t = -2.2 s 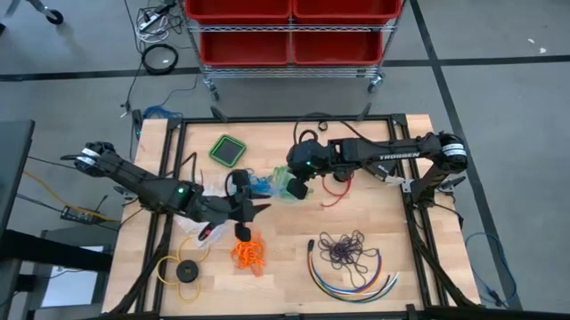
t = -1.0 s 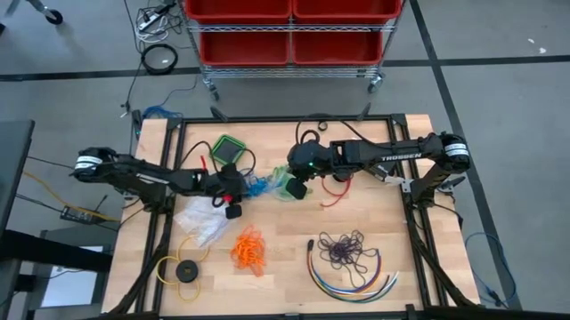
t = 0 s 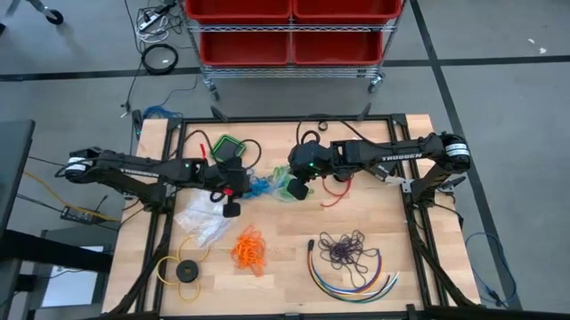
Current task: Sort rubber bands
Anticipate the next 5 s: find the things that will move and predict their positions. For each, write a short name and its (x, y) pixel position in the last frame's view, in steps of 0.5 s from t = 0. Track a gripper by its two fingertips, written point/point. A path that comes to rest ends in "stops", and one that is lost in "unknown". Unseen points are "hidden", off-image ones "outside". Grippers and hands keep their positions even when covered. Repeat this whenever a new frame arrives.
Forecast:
robot's left gripper: (252, 191)/(251, 192) (248, 172)/(249, 176) (243, 160)/(245, 163) (244, 164)/(247, 170) (247, 168)/(248, 170) (254, 163)/(254, 164) (270, 180)/(270, 180) (289, 184)/(289, 184) (285, 181)/(285, 181) (275, 180)/(275, 185) (277, 190)/(275, 198)

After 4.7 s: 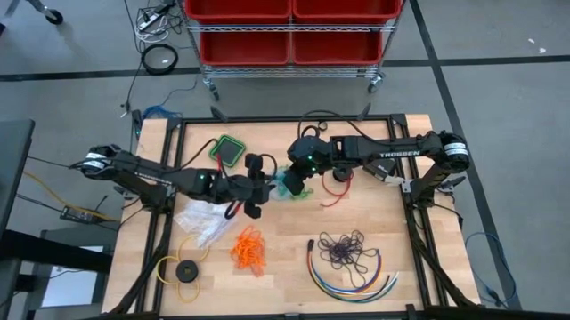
clear plastic bag: (282, 184) (281, 185) (282, 184) (282, 183) (282, 182) (282, 181) (284, 182) (290, 180) stops
robot's left gripper: (276, 177)/(276, 185) (276, 197)/(273, 205) (274, 193)/(272, 201) (271, 196)/(270, 197) (273, 190)/(273, 190) (270, 184)/(270, 184) (271, 191)/(270, 193) (275, 188)/(273, 202) (257, 188)/(255, 201) (254, 185)/(254, 194) (255, 191)/(255, 191)
robot's right gripper: (285, 173)/(285, 173) (286, 174)/(286, 174) (285, 173)/(285, 173) (282, 173)/(282, 173) (285, 178)/(289, 174) (290, 179)/(292, 176) (292, 180)/(292, 180) (298, 173)/(298, 173) (308, 175)/(308, 175) (305, 173)/(305, 173) (303, 173)/(303, 173)

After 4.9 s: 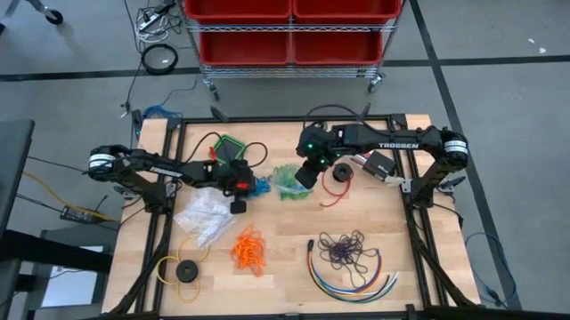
robot's left gripper: (256, 191)/(256, 192) (259, 183)/(259, 183) (256, 183)/(257, 191) (257, 183)/(257, 183) (252, 175)/(252, 175) (245, 183)/(246, 186) (246, 184)/(246, 184) (247, 184)/(247, 190) (245, 183)/(245, 187) (252, 172)/(252, 173) (244, 179)/(244, 179)

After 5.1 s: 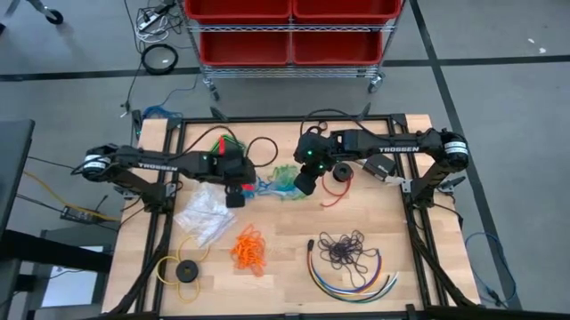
blue rubber bands: (256, 188) (258, 188) (263, 190) (272, 190) (280, 188) (279, 186) (278, 186) (278, 186) (279, 188) (276, 190) (271, 189)
robot's left gripper: (247, 180)/(247, 180) (248, 186)/(248, 188) (259, 198)/(259, 198) (279, 190)/(279, 191) (284, 179)/(284, 180) (281, 170)/(282, 180) (274, 166)/(276, 178) (274, 166)/(276, 178) (277, 181)/(276, 194) (282, 178)/(281, 190) (262, 172)/(262, 185)
robot's right gripper: (299, 177)/(299, 177) (299, 177)/(299, 177) (299, 177)/(299, 177) (299, 177)/(299, 177) (298, 177)/(298, 177) (298, 177)/(298, 177) (298, 177)/(298, 177) (298, 178)/(298, 178) (297, 178)/(297, 178) (291, 185)/(291, 185) (308, 182)/(308, 182)

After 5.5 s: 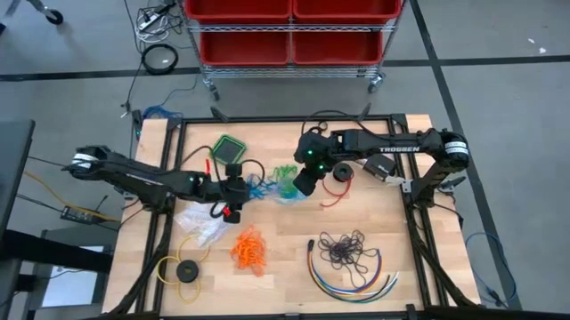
robot's left gripper: (251, 187)/(251, 198) (253, 172)/(255, 180) (258, 172)/(259, 179) (257, 175)/(257, 175) (258, 170)/(258, 172) (254, 162)/(255, 168) (255, 168)/(256, 171) (258, 166)/(258, 166) (265, 164)/(265, 164) (281, 175)/(281, 175) (285, 179)/(285, 188)

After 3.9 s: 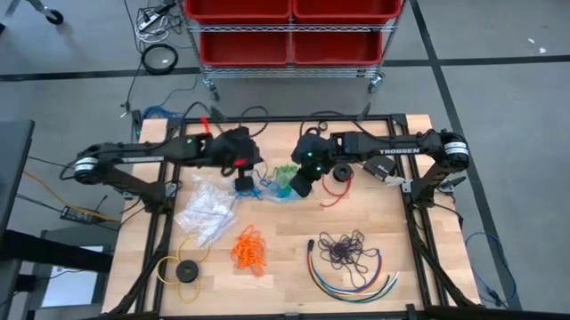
robot's left gripper: (262, 161)/(262, 161) (278, 176)/(278, 176) (285, 179)/(285, 186) (279, 172)/(280, 184) (254, 175)/(254, 186) (252, 173)/(255, 183) (245, 173)/(249, 182) (242, 189)/(244, 199) (242, 189)/(243, 195) (250, 191)/(250, 191) (251, 187)/(251, 187)

